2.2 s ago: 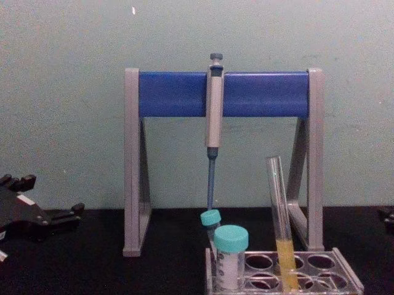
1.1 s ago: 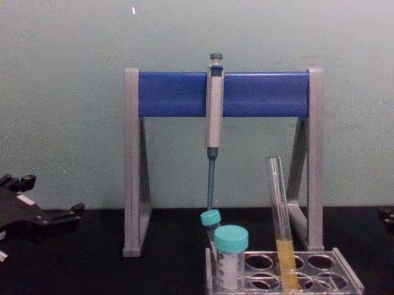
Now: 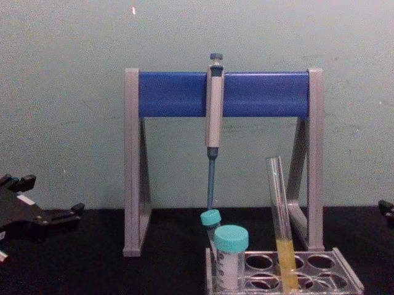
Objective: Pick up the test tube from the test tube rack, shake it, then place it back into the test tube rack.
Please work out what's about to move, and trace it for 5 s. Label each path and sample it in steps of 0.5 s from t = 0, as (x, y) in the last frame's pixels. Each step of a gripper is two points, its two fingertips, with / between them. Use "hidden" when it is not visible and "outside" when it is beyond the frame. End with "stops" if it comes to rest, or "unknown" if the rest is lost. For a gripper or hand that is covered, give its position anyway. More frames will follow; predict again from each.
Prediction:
robot's right gripper: (385, 206)/outside (363, 177)/outside (328, 172)/(369, 146) (303, 187)/(340, 164) (279, 194)/(313, 172) (268, 190)/(301, 171) (258, 195)/(290, 178) (256, 198)/(288, 181) stops

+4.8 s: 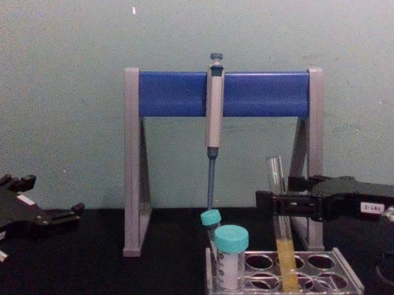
glass test tube with yellow liquid: (283, 230) (283, 230) (284, 229) (284, 229) (285, 225) (290, 210) (313, 148) (339, 132) (350, 138) (361, 145) (368, 150)
robot's right gripper: (259, 198)/(291, 181) (260, 196)/(287, 182) (269, 192)/(281, 186) (272, 191)/(280, 187) (272, 191)/(280, 187) (281, 167)/(288, 164) (310, 104)/(318, 101) (339, 89)/(347, 86) (322, 90)/(330, 87) (310, 89)/(316, 85) (379, 101)/(385, 97)

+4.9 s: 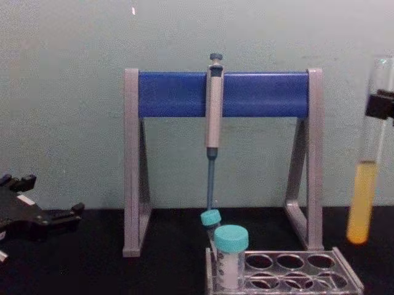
glass test tube with yellow liquid: (369, 150) (363, 151) (356, 152) (349, 153) (351, 143) (325, 137) (333, 146) (371, 147) (331, 131) (315, 156) (306, 170)
robot's right gripper: (369, 101)/(375, 97) (369, 97)/(377, 92) (323, 87)/(330, 84) (346, 103)/(351, 99) (366, 98)/(374, 94) (317, 93)/(324, 90) (324, 90)/(329, 88) (368, 100)/(374, 96) (330, 86)/(337, 83) (313, 109)/(319, 105) (302, 127)/(308, 123)

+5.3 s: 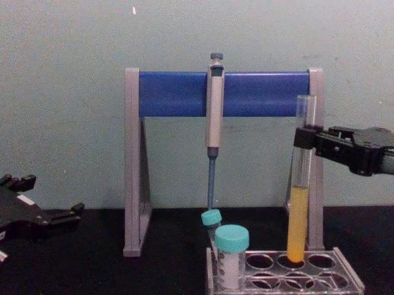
glass test tube with yellow liquid: (301, 179) (297, 191) (294, 204) (289, 214) (286, 223) (286, 229) (287, 230) (284, 230) stops
robot's right gripper: (298, 134)/(304, 130) (293, 146)/(299, 142) (288, 161)/(294, 156) (283, 172)/(289, 168) (279, 183)/(285, 178) (278, 192)/(284, 187) (279, 193)/(285, 188) (278, 193)/(285, 188) (271, 197)/(288, 183) (268, 202)/(293, 180) (318, 149)/(356, 133)

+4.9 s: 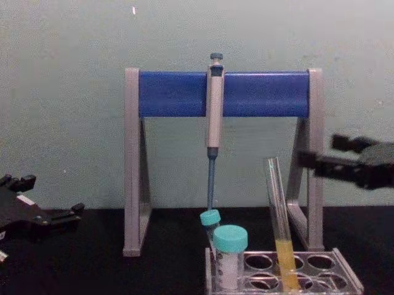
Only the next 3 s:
robot's right gripper: (298, 157)/(331, 140) (356, 190)/outside (357, 223)/outside stops

